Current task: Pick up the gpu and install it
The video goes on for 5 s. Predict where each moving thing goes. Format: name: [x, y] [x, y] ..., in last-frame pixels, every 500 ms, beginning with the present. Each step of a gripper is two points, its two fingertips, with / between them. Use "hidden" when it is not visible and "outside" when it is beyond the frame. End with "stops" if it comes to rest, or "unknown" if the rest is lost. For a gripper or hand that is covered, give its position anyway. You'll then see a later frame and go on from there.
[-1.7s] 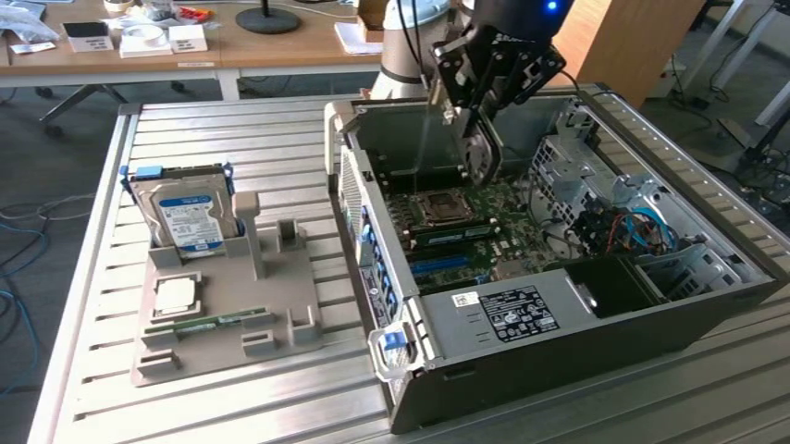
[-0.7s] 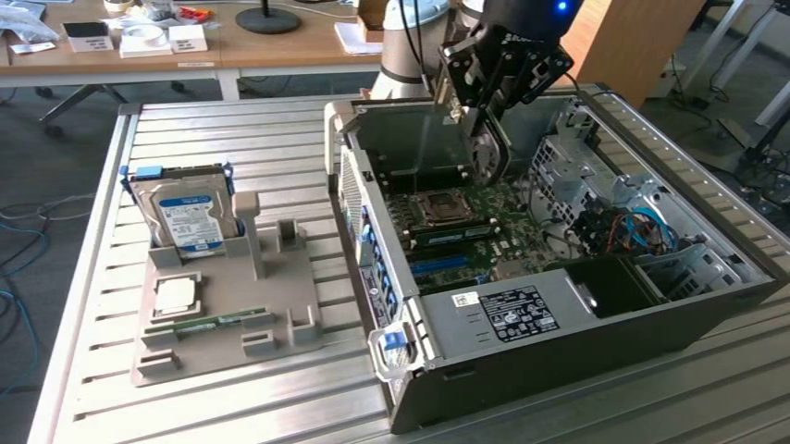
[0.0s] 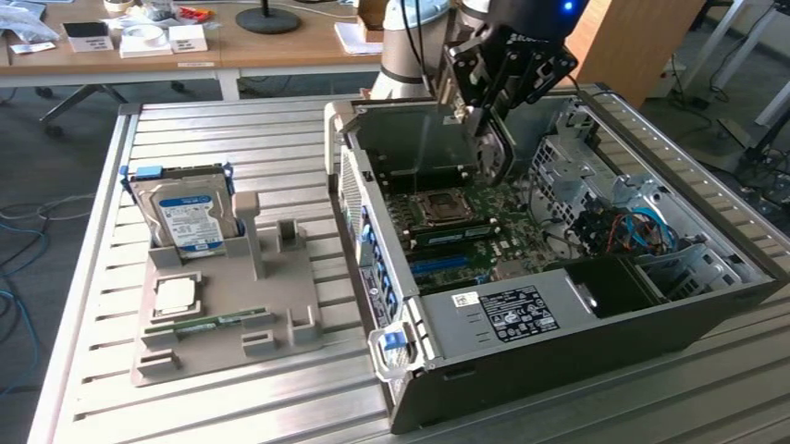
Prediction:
graphics card with black fan: [480, 133] [483, 133] [487, 133] [491, 132] [495, 132] [499, 131] [503, 131] [507, 130] [511, 130] [516, 130] [520, 129]
black robot gripper: [476, 134]/[486, 131] [480, 135]/[489, 131] [483, 136]/[493, 132] [487, 136]/[497, 132] [491, 136]/[501, 132] [495, 136]/[505, 132] [499, 136]/[509, 132] [503, 136]/[513, 132] [508, 136]/[517, 132] [512, 136]/[522, 132] [517, 136]/[526, 132]

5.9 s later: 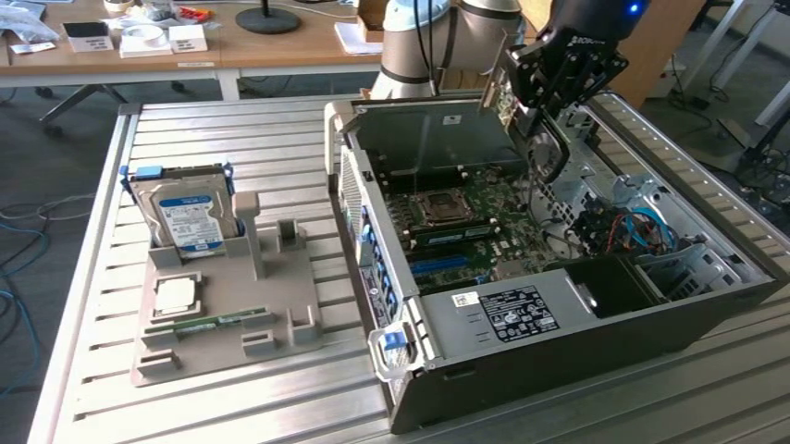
graphics card with black fan: [530, 128] [530, 129] [531, 130] [531, 131] [531, 132] [531, 132] [531, 132] [536, 131] [544, 129] [552, 128] [559, 126]
black robot gripper: [526, 136]/[536, 132] [526, 137]/[536, 133] [527, 138]/[537, 134] [527, 139]/[537, 135] [527, 139]/[537, 136] [527, 139]/[537, 136] [527, 139]/[537, 136] [532, 139]/[542, 135] [541, 138]/[551, 134] [549, 137]/[559, 134] [557, 137]/[567, 133]

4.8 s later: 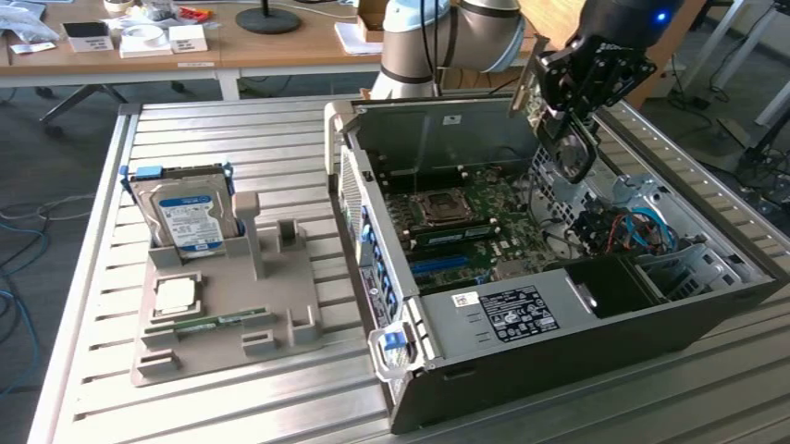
graphics card with black fan: [557, 127] [562, 125] [567, 124] [571, 123] [571, 123] [571, 125] [571, 127] [571, 129] stops
black robot gripper: [554, 137]/[564, 133] [560, 136]/[570, 132] [566, 136]/[575, 132] [569, 136]/[579, 132] [569, 136]/[579, 132] [569, 137]/[579, 133] [569, 139]/[579, 136] [569, 142]/[579, 138] stops

